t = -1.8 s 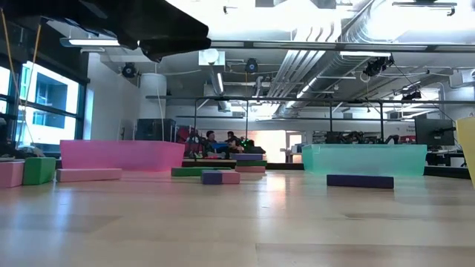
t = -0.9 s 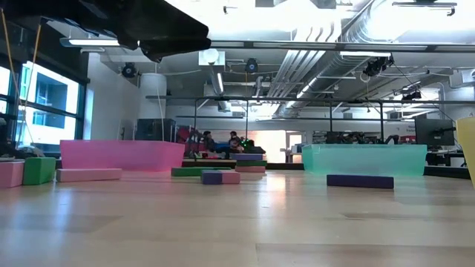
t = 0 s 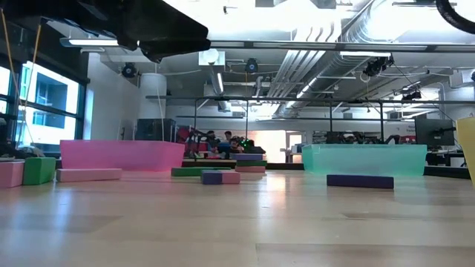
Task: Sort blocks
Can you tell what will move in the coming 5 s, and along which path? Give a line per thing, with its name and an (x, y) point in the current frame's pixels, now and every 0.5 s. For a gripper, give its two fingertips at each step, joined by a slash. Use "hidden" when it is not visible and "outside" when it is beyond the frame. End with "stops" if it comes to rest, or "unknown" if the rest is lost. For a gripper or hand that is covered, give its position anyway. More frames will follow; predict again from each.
robot's left gripper: (210, 45)/(207, 36) (210, 45)/(207, 36) (209, 46)/(206, 37) (202, 52)/(200, 45) (124, 30)/(108, 14) (76, 105)/(62, 99) (36, 125)/(33, 124) outside outside outside (7, 193)/outside
robot's right gripper: outside outside (353, 15)/(350, 31) (235, 5)/(238, 23) (218, 37)/(223, 53) (218, 36)/(223, 52) (217, 39)/(222, 55) (217, 41)/(222, 56) (216, 60)/(222, 70) (216, 62)/(222, 71) (214, 63)/(220, 73)

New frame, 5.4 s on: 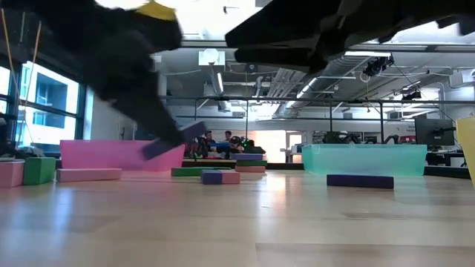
purple block: (174, 141) (161, 128) hidden hidden hidden hidden hidden hidden hidden hidden hidden
pink block: (229, 177) (229, 177) (229, 177) (229, 177) (229, 177) (229, 177) (229, 177) (229, 177) (246, 177) stops
robot's left gripper: (182, 137)/(183, 138) (164, 113)/(167, 114) (121, 143)/(124, 144) (109, 156)/(115, 160) (115, 136)/(123, 140) (162, 91)/(170, 88) (163, 67)/(168, 62) (160, 62)/(166, 58) stops
robot's right gripper: (227, 44)/(235, 58) (234, 45)/(242, 57) (234, 48)/(242, 59) (235, 50)/(243, 60) (240, 62)/(248, 69) (238, 89)/(249, 96) (220, 141)/(234, 141) (227, 165)/(245, 162) (247, 169)/(264, 164) (250, 167)/(270, 165) (235, 147)/(252, 145)

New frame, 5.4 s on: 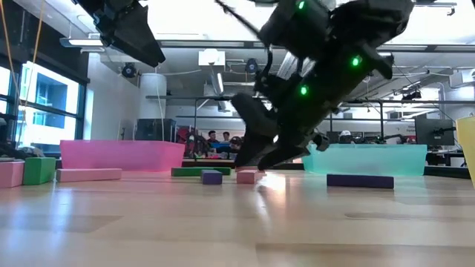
pink block: (250, 177) (265, 177) (273, 177) (271, 175) (280, 165) (313, 145) hidden hidden hidden hidden hidden
robot's left gripper: (157, 64)/(163, 61) (157, 64)/(163, 61) (157, 64)/(163, 61) (157, 64)/(163, 61) (157, 64)/(163, 61) (157, 64)/(163, 61) (157, 64)/(164, 60) (157, 64)/(164, 60) (159, 66)/(166, 63) (206, 66)/(210, 58) (238, 125)/(247, 124)
robot's right gripper: (237, 165)/(258, 168) (249, 178)/(267, 176) (264, 152)/(278, 151) (265, 179)/(280, 177) (273, 160)/(275, 159) (325, 113)/(327, 113) (333, 163)/(335, 163) (334, 164)/(340, 162) (318, 116)/(328, 115) (298, 67)/(307, 69) (321, 54)/(330, 56)

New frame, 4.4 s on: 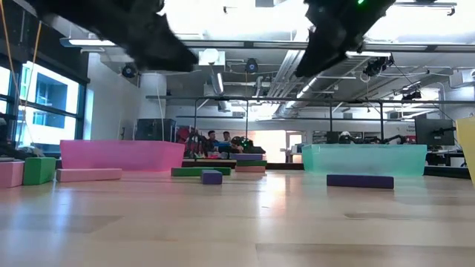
purple block: (247, 156) (247, 156) (247, 156) (247, 156) (247, 156) (248, 149) (224, 105) (151, 127) hidden hidden hidden
robot's left gripper: (194, 68)/(198, 62) (236, 115)/(244, 113) (237, 145)/(246, 147) (233, 149)/(242, 150) (234, 155)/(242, 157) (238, 150)/(241, 150) (218, 103)/(220, 103) (144, 119)/(147, 120) (112, 152)/(117, 152) (107, 150)/(118, 152) (130, 120)/(139, 117)
robot's right gripper: (297, 75)/(306, 76) (321, 54)/(329, 57) (320, 53)/(329, 55) (319, 52)/(329, 55) (319, 52)/(329, 55) (320, 53)/(329, 55) (320, 54)/(329, 57) (320, 54)/(329, 58) (312, 61)/(322, 64) (313, 64)/(323, 66) (313, 88)/(322, 91)

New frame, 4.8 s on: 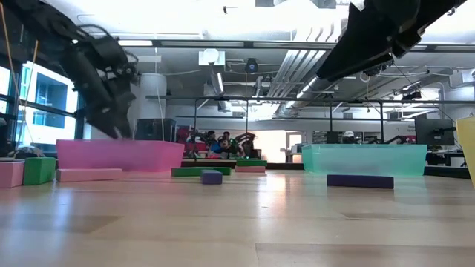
green block: (252, 163) (252, 163) (252, 163) (252, 163) (252, 163) (252, 163) (250, 156) (270, 107) (268, 16) (259, 5) (258, 5)
robot's left gripper: (118, 136)/(129, 135) (156, 103)/(159, 96) (215, 113)/(220, 108) (231, 155)/(235, 158) (237, 161)/(241, 164) (238, 162)/(240, 164) (236, 153)/(238, 154) (257, 112)/(258, 112) (255, 43)/(254, 40) (252, 33)/(252, 30) (251, 37)/(252, 34)
robot's right gripper: (317, 77)/(326, 79) (300, 134)/(310, 129) (293, 83)/(302, 82) (310, 51)/(318, 56) (313, 49)/(321, 53) (314, 50)/(322, 54) (315, 51)/(323, 56) (332, 70)/(339, 71) (295, 48)/(303, 59) outside/(272, 0) outside/(270, 10)

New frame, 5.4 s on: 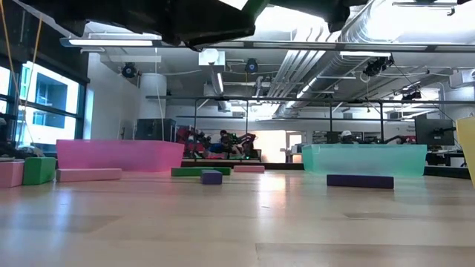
robot's left gripper: (253, 29)/(252, 25) (252, 30)/(251, 25) (249, 58)/(247, 51) (249, 58)/(247, 51) (249, 58)/(247, 50) (200, 20)/(188, 14) (115, 27)/(109, 9) (37, 104)/(19, 97) (9, 148)/outside (55, 145)/(23, 155) (81, 144)/(48, 154)
robot's right gripper: outside outside outside outside outside outside outside (303, 7)/(303, 31) stops

